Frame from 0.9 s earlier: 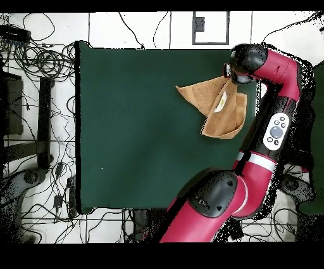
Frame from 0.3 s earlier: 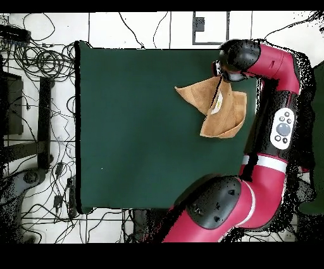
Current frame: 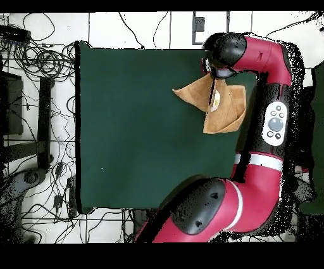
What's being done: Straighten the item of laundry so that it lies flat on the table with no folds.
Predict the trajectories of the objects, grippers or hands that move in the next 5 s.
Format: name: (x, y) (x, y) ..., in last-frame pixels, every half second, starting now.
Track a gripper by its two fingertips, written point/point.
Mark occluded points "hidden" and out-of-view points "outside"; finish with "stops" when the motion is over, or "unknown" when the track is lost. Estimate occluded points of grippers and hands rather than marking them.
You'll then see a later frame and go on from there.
tan towel: (216, 102) (208, 86) (203, 80) (204, 82) (207, 84) (212, 89) (212, 98) (213, 100) (214, 102) (214, 104) (213, 107)
gripper: (214, 66)/(214, 66) (195, 57)/(195, 57) (189, 63)/(189, 63) (202, 79)/(202, 79) (217, 95)/(217, 95) (218, 115)/(218, 115) (222, 124)/(222, 124) (226, 133)/(226, 133) (220, 144)/(220, 144) (216, 148)/(216, 148) (213, 149)/(213, 149)

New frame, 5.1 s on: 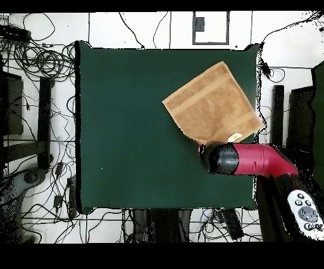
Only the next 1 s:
tan towel: (213, 107) (211, 112) (209, 114)
gripper: (209, 153)/(209, 153) (206, 156)/(206, 156) (203, 156)/(203, 156)

